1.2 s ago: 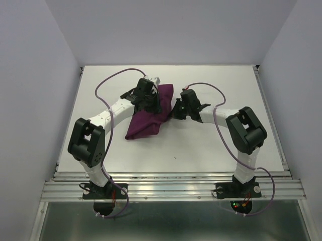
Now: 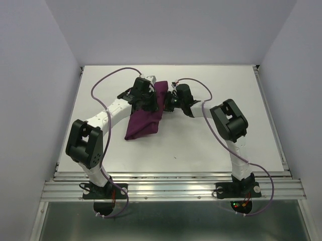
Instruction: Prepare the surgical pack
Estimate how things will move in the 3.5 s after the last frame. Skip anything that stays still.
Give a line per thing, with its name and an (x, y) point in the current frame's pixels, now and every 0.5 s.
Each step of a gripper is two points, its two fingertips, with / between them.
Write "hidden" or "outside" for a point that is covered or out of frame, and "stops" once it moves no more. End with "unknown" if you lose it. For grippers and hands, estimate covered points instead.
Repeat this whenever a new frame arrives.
left gripper: (157, 111)/(154, 112) (160, 111)/(157, 113) (163, 110)/(160, 112) (167, 107)/(163, 109) (166, 106)/(161, 108) (154, 108)/(151, 110) (149, 117)/(146, 120) (147, 118)/(144, 120)
right gripper: (164, 108)/(165, 110) (164, 115)/(165, 117) (163, 120)/(164, 123) (176, 129)/(177, 131) (180, 126)/(182, 128) (169, 110)/(171, 111) (169, 120)/(170, 121) (172, 124)/(173, 125)

